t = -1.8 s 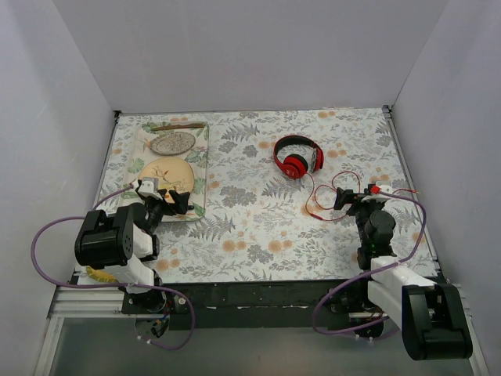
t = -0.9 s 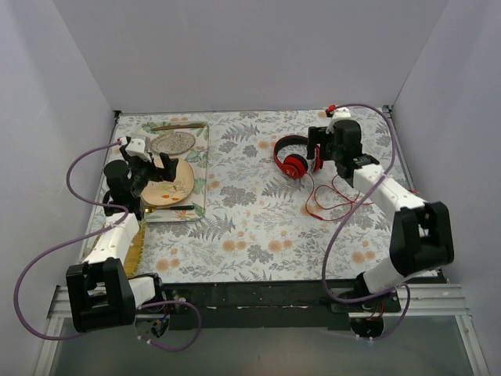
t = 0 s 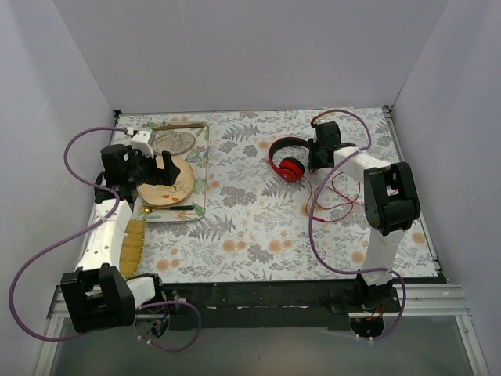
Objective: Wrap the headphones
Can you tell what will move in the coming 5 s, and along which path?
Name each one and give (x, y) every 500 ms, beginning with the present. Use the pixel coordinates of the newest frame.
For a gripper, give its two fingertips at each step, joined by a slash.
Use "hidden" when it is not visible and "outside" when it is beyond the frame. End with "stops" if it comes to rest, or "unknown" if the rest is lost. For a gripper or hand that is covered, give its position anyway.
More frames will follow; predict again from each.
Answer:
red and black wired headphones: (294, 159) (255, 163) (232, 174) (222, 180) (219, 176) (212, 150) (205, 123) (198, 133) (232, 180) (246, 200) (251, 190)
robot's left gripper: (157, 165)/(180, 170) (176, 163)/(197, 169) (183, 159)/(204, 166) (194, 170)/(199, 172) (199, 176)/(201, 176) (178, 139)/(180, 139) (178, 121)/(179, 121) (166, 127)/(168, 127) (207, 165)/(209, 166) (225, 176)/(227, 178) (234, 169)/(236, 170)
robot's right gripper: (313, 164)/(318, 164) (281, 161)/(289, 156) (247, 169)/(254, 162) (245, 169)/(252, 161) (236, 174)/(253, 150) (257, 198)/(270, 173) (262, 199)/(271, 182) (281, 177)/(281, 177) (274, 129)/(274, 129) (256, 122)/(256, 122) (271, 135)/(271, 135)

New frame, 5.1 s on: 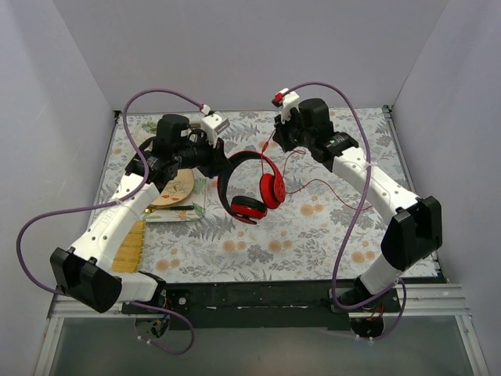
red and black wired headphones: (252, 188) (251, 165) (249, 160) (249, 139) (237, 101) (208, 70) (185, 71) (202, 121) (224, 159) (240, 175) (246, 179)
robot's left gripper: (233, 165)/(234, 167) (229, 144)/(230, 145) (221, 140)/(223, 141) (224, 126)/(225, 127) (205, 89)/(207, 89) (178, 74)/(180, 73) (147, 81)/(149, 80) (163, 116)/(165, 116) (193, 141)/(196, 142) (212, 157)/(214, 159) (219, 163)/(221, 164)
robot's right gripper: (273, 137)/(273, 137) (266, 142)/(266, 142) (269, 139)/(269, 139) (257, 147)/(264, 141) (255, 165)/(261, 159) (254, 187)/(254, 187) (242, 211)/(242, 211) (226, 204)/(226, 204) (258, 152)/(258, 152) (279, 136)/(279, 136) (282, 134)/(282, 134)

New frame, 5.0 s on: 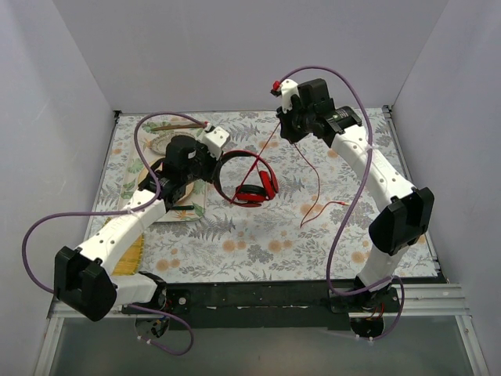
red and black wired headphones: (247, 179) (255, 181) (259, 143) (242, 101) (208, 73) (188, 78) (186, 92) (184, 71) (188, 77) (197, 110) (209, 151)
robot's left gripper: (220, 163)/(222, 164) (233, 160)/(235, 161) (234, 119)/(236, 120) (211, 94)/(214, 94) (177, 81)/(179, 80) (152, 83)/(154, 82) (151, 95)/(153, 95) (149, 71)/(151, 71) (163, 85)/(164, 84) (168, 119)/(170, 119) (180, 135)/(182, 136)
robot's right gripper: (282, 134)/(282, 134) (272, 141)/(273, 140) (266, 164)/(269, 162) (267, 184)/(267, 184) (249, 209)/(249, 209) (241, 227)/(241, 227) (244, 212)/(244, 212) (236, 235)/(236, 235) (234, 244)/(234, 244) (222, 236)/(222, 236) (247, 167)/(247, 167)

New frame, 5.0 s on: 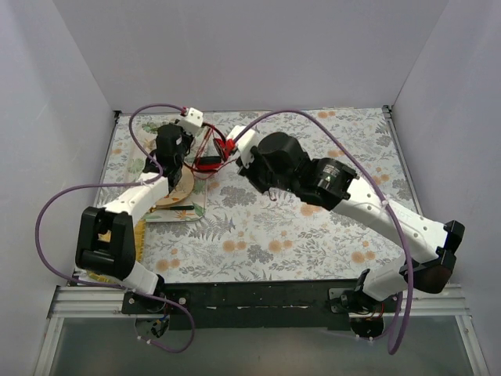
red and black wired headphones: (208, 150) (224, 172) (239, 194) (250, 184) (252, 153) (250, 140) (247, 135) (248, 139) (248, 143) stops
robot's left gripper: (177, 133)/(179, 134) (202, 156)/(204, 157) (218, 169)/(219, 170) (233, 160)/(234, 162) (226, 133)/(228, 134) (220, 124)/(222, 124) (216, 120)/(219, 120) (218, 121)/(221, 122) stops
robot's right gripper: (244, 173)/(244, 173) (280, 116)/(280, 116) (300, 112)/(300, 112) (284, 142)/(284, 142) (255, 164)/(257, 162) (254, 172)/(262, 166) (254, 174)/(263, 168) (253, 164)/(264, 154) (251, 159)/(261, 151) (250, 159)/(260, 150) (259, 153)/(272, 145)

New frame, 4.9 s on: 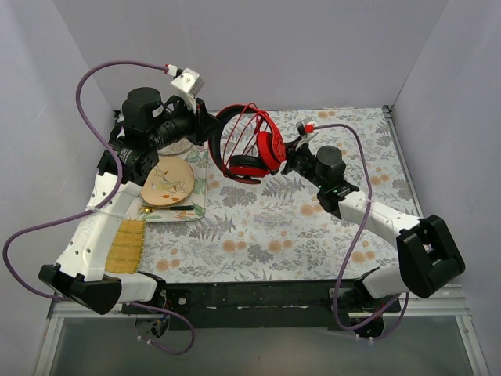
red and black wired headphones: (248, 145) (247, 146) (244, 153) (241, 164) (253, 169) (245, 122) (239, 151) (237, 174) (239, 181) (242, 183) (244, 186)
robot's left gripper: (221, 121)/(223, 122) (221, 121)/(223, 123) (219, 127)/(221, 129) (216, 138)/(218, 139) (228, 146)/(230, 147) (217, 125)/(219, 124) (205, 156)/(207, 155) (210, 172)/(212, 171) (211, 180)/(213, 180) (215, 180)/(217, 180) (217, 181)/(219, 182)
robot's right gripper: (258, 154)/(271, 147) (257, 151)/(260, 149) (285, 133)/(285, 133) (329, 120)/(329, 120) (320, 121)/(320, 121) (264, 168)/(264, 168) (245, 199)/(245, 199) (243, 207)/(243, 207) (257, 226)/(258, 225) (255, 229)/(257, 225) (253, 237)/(249, 230)

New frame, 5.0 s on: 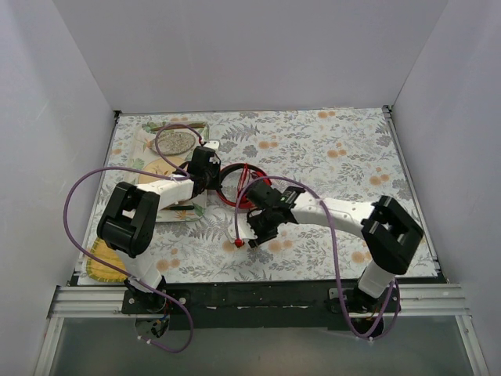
robot's right gripper: (257, 242)/(252, 235) (262, 250)/(257, 244) (255, 243)/(250, 237) (257, 245)/(252, 239) (255, 244)/(254, 244) (237, 246)/(237, 246) (230, 203)/(230, 203) (230, 178)/(230, 178) (233, 171)/(233, 171) (252, 168)/(252, 168) (252, 168)/(252, 168)

